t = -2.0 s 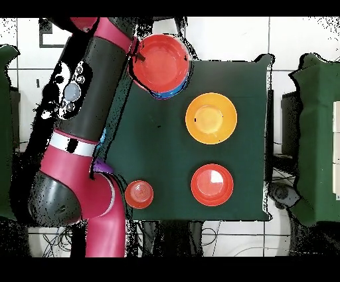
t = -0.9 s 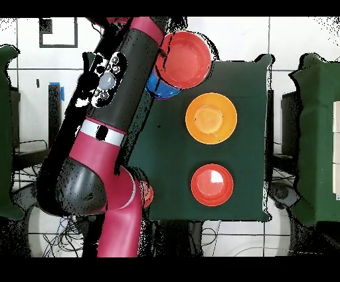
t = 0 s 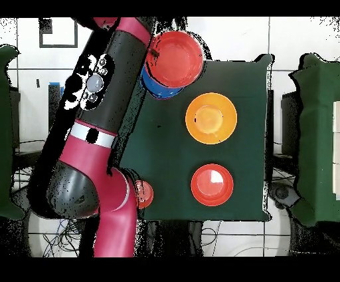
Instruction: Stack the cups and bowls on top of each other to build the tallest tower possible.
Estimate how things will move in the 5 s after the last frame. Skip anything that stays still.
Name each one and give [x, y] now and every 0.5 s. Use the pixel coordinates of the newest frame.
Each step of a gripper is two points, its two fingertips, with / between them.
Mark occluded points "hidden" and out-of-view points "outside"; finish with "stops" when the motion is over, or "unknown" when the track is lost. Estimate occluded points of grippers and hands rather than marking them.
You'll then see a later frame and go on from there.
large red bowl: [174, 59] [165, 62] [158, 64] [154, 66] [158, 66] [163, 65] [165, 65] [169, 65] [171, 67] [171, 67] [165, 69]
gripper: [155, 53]/[155, 53] [148, 55]/[148, 55] [138, 56]/[138, 56] [136, 58]/[136, 58] [140, 58]/[140, 58] [144, 57]/[144, 57] [146, 57]/[146, 57] [151, 57]/[151, 57] [152, 58]/[152, 58] [152, 59]/[152, 59] [146, 63]/[146, 63]

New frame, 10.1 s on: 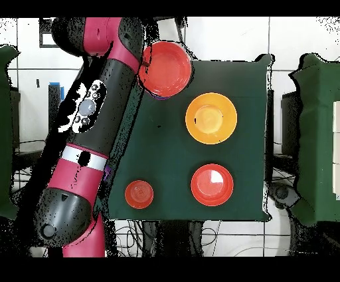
large red bowl: [165, 69] [163, 69] [163, 69] [163, 68] [163, 68] [164, 69] [167, 71] [167, 71] [167, 71] [166, 71] [165, 54]
blue bowl: [165, 76] [165, 76] [165, 76] [165, 76] [165, 76] [165, 76] [166, 77] [166, 77] [166, 77] [166, 76] [166, 65]
magenta cup: [163, 87] [163, 87] [163, 87] [163, 87] [163, 87] [163, 87] [164, 88] [164, 88] [164, 88] [164, 87] [166, 79]
gripper: [144, 63]/[144, 63] [143, 63]/[143, 63] [143, 63]/[143, 63] [143, 62]/[143, 62] [143, 62]/[143, 62] [144, 64]/[144, 64] [147, 65]/[147, 65] [147, 65]/[147, 65] [147, 65]/[147, 65] [147, 65]/[147, 65] [142, 63]/[152, 66]

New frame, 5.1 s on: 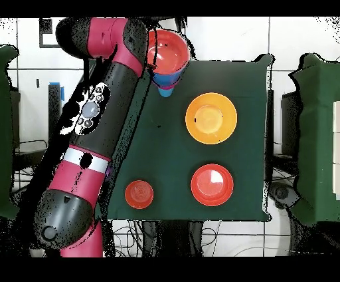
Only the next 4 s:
large red bowl: [165, 52] [164, 51] [165, 53] [170, 70] [171, 70] [171, 69] [170, 69] [169, 71] [165, 77]
blue bowl: [166, 63] [166, 61] [166, 62] hidden hidden hidden hidden hidden [168, 71]
gripper: [142, 63]/[152, 66] [143, 63]/[152, 66] [144, 63]/[150, 65] [148, 63]/[148, 63] [149, 63]/[149, 63] [149, 63]/[149, 63] [149, 63]/[149, 63] [147, 65]/[147, 65] [141, 72]/[141, 72]

